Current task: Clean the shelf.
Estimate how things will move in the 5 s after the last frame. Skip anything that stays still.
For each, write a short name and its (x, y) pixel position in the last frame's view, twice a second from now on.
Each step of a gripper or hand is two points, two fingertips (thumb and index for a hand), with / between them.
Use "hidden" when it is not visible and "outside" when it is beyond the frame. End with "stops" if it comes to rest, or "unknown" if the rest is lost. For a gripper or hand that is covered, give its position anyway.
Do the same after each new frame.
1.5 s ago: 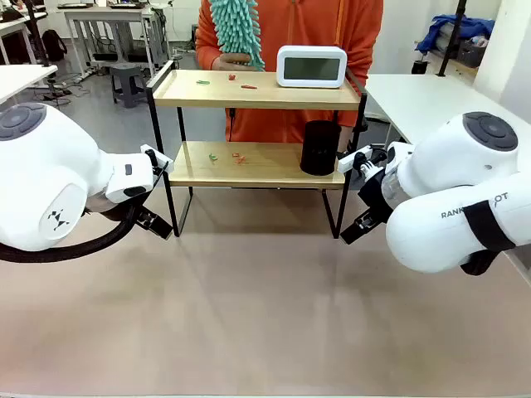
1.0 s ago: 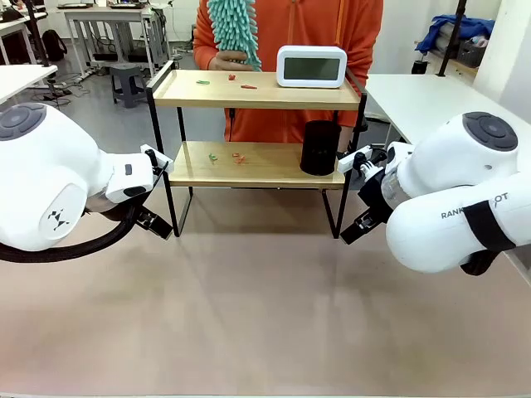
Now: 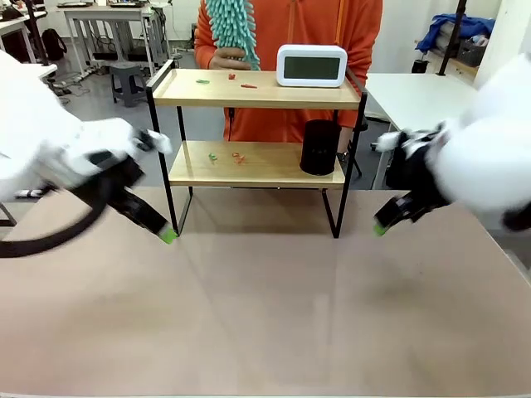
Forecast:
teal microfiber duster: (228, 12) (191, 14) (155, 16) (101, 55) (99, 89) stops
hand on the left: (235, 47)/(245, 54) (211, 47)/(223, 55) (187, 46)/(201, 57) (147, 40)/(156, 63) (138, 58)/(147, 76) stops
robot's left gripper: (170, 241)/(148, 225) outside outside outside outside outside outside (18, 75)/(22, 123) (64, 64)/(73, 116) (68, 74)/(75, 117) (73, 82)/(78, 114)
robot's right gripper: (411, 222)/(378, 231) outside outside outside stops

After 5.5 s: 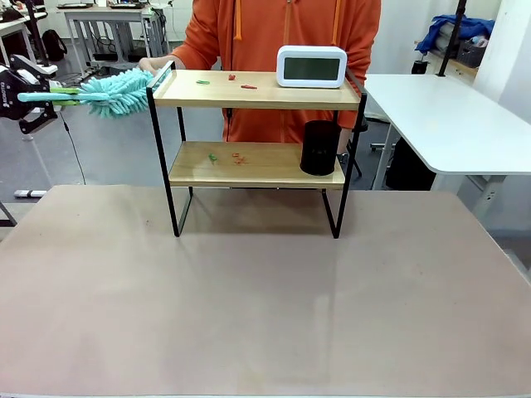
teal microfiber duster: (100, 95) (87, 92) (34, 59) (16, 114) (20, 151) (21, 154) (22, 154) (22, 154) (24, 166) (27, 210) (57, 216)
black mesh pen holder: (319, 148) (319, 148) (319, 148) (319, 148) (319, 148) (319, 148) (302, 128) (273, 71) (255, 38) (257, 44) (267, 38)
hand on the left: (139, 64)/(148, 82) (138, 128)/(147, 155) (172, 144)/(171, 160) (188, 151)/(183, 163) (190, 146)/(186, 159) (197, 145)/(192, 158) (202, 144)/(197, 158) (200, 147)/(195, 159) (197, 150)/(192, 163) (198, 154)/(193, 166) (203, 151)/(198, 164)
hand on the right: (334, 152)/(338, 163) (330, 151)/(334, 162) outside outside (288, 135)/(279, 139) (292, 139)/(335, 143) (284, 124)/(318, 128) (265, 66)/(281, 68) (251, 31)/(259, 33) (252, 38)/(260, 41) (263, 33)/(271, 36)
robot's left gripper: (77, 95)/(79, 102) (67, 91)/(69, 99) outside outside outside outside outside outside outside outside outside

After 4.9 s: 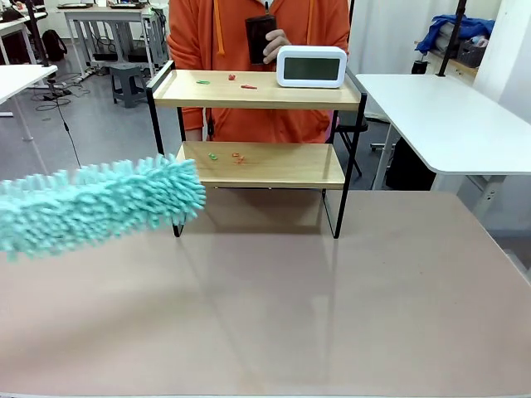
teal microfiber duster: (54, 216) (71, 216) (104, 190) (132, 170) (151, 166) (168, 170) (184, 173) (201, 180) (220, 207) (197, 236) (137, 238)
black mesh pen holder: (262, 39) (286, 34) (305, 25) (313, 22) (311, 23) (308, 25) (306, 26) (309, 25) (306, 24) (302, 25) (301, 26)
green paper scrap: (212, 157) (212, 157) (212, 157) (212, 157) hidden hidden hidden hidden hidden hidden (303, 239)
orange paper scraps: (239, 158) (239, 158) (239, 158) (239, 158) (239, 158) (240, 158) (244, 158) (267, 169) (296, 246) hidden (300, 244)
hand on the left: (199, 152)/(194, 164) (218, 148)/(212, 161) (231, 146)/(225, 159) (236, 145)/(231, 158) stops
hand on the right: (258, 34)/(266, 37) (282, 29)/(290, 32) (299, 20)/(309, 21) (306, 17)/(316, 17) (304, 19)/(314, 19) (301, 22)/(311, 23) (300, 24)/(309, 25) (302, 22)/(312, 24) (300, 22)/(309, 22) (295, 22)/(304, 24) (295, 23)/(304, 26)
robot's left gripper: outside outside (62, 228)/(58, 227) (99, 199)/(93, 198) (128, 215)/(122, 214) (143, 215)/(137, 214) (159, 210)/(153, 208) (168, 213)/(163, 211) (163, 235)/(161, 231) (116, 255)/(117, 250) (19, 260)/(24, 255)

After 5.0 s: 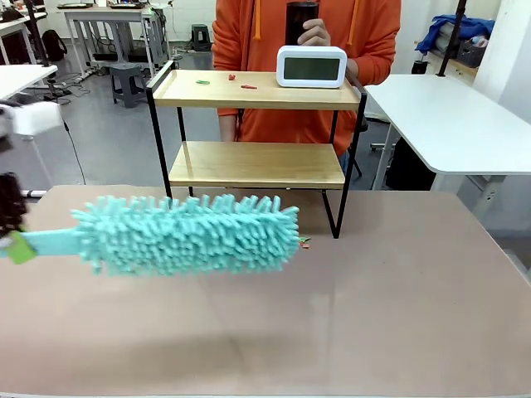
teal microfiber duster: (137, 238) (54, 188) (17, 178) (17, 177) (17, 177) (17, 177) (17, 177) (11, 94) (17, 44) (31, 31) (93, 43)
black mesh pen holder: (301, 26) (302, 26) (301, 28) (288, 70) (299, 134) (303, 139) stops
white digital clock: (311, 67) (311, 67) (311, 67) (311, 67) (311, 67) (311, 67) (310, 56) (280, 17) (263, 10) (259, 6) (268, 2)
hand on the left: (234, 142)/(229, 155) (235, 142)/(230, 155) (235, 142)/(230, 155) (236, 142)/(231, 155) (235, 141)/(230, 154) (231, 141)/(227, 154) (226, 143)/(221, 156) (208, 146)/(203, 159) (198, 151)/(193, 163) (195, 150)/(190, 163) (199, 146)/(194, 159)
hand on the right: (295, 23)/(304, 26) (295, 24)/(304, 26) (295, 25)/(304, 28) (286, 66)/(299, 72) (290, 117)/(316, 121) (311, 51)/(300, 46) (318, 44)/(309, 44) (292, 10)/(268, 12) (273, 2)/(249, 7) (268, 1)/(245, 3) (279, 0)/(254, 1)
robot's left gripper: (19, 260)/(24, 255) outside outside outside outside outside outside outside outside outside (67, 75)/(60, 76)

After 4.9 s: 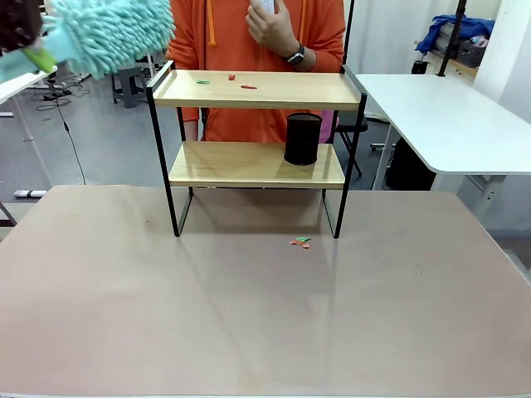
teal microfiber duster: (83, 40) (132, 58) (162, 69) (181, 89) (190, 113) (167, 115) (95, 56) (12, 76) (10, 139) stops
white digital clock: (265, 3) (279, 2) (287, 2) (289, 3) (291, 3) (292, 3) (293, 3) (298, 2) (304, 27) (307, 67) (307, 67)
green paper scrap: (202, 82) (202, 82) hidden hidden hidden (308, 253) stops
curled red paper scrap: (231, 77) (231, 77) (232, 77) (263, 110) (302, 177) (297, 292) (295, 315) stops
thin red paper strip: (249, 87) (249, 87) (249, 87) hidden hidden (285, 256) stops
hand on the left: (197, 146)/(192, 159) (206, 144)/(201, 157) (212, 143)/(207, 157) outside outside outside (217, 142)/(212, 155) (217, 142)/(212, 155) stops
hand on the right: (276, 0)/(251, 1) (292, 0)/(265, 1) (301, 0)/(273, 1) (302, 0)/(275, 1) (303, 0)/(276, 1) (304, 0)/(277, 1) (304, 0)/(278, 1) (311, 0)/(285, 1) (316, 12)/(307, 12) (318, 50)/(306, 54) (331, 121)/(332, 131)
robot's left gripper: (55, 71)/(48, 72) (109, 81)/(102, 81) (139, 94)/(132, 94) (152, 104)/(146, 102) (102, 129)/(102, 127) (74, 121)/(76, 120) outside outside outside outside outside

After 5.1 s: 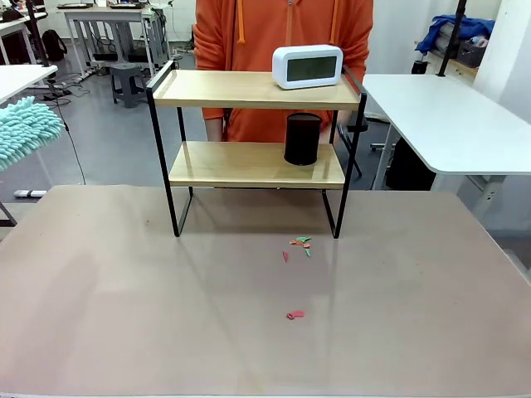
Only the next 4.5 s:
teal microfiber duster: (8, 139) (32, 119) (56, 99) (77, 91) (113, 117) (177, 166) (203, 186) (206, 188) stops
hand on the left: (221, 144)/(216, 158) (223, 144)/(218, 158) (225, 144)/(220, 158) (228, 145)/(223, 158) (233, 145)/(228, 158) (238, 143)/(233, 156) (235, 143)/(230, 156) (228, 144)/(223, 158) stops
hand on the right: (334, 135)/(337, 147) (336, 140)/(339, 152) (338, 145)/(342, 157) (341, 148)/(345, 160) (346, 150)/(350, 161) (353, 152)/(357, 164) (350, 153)/(354, 165) (342, 153)/(346, 165) stops
robot's left gripper: outside outside outside outside outside (14, 180)/(25, 184) (28, 180)/(38, 184) stops
robot's right gripper: outside outside outside outside (495, 107)/outside (388, 181)/(430, 134) (373, 215)/(412, 180) (350, 228)/(368, 202) (346, 228)/(366, 202) (342, 228)/(344, 224)

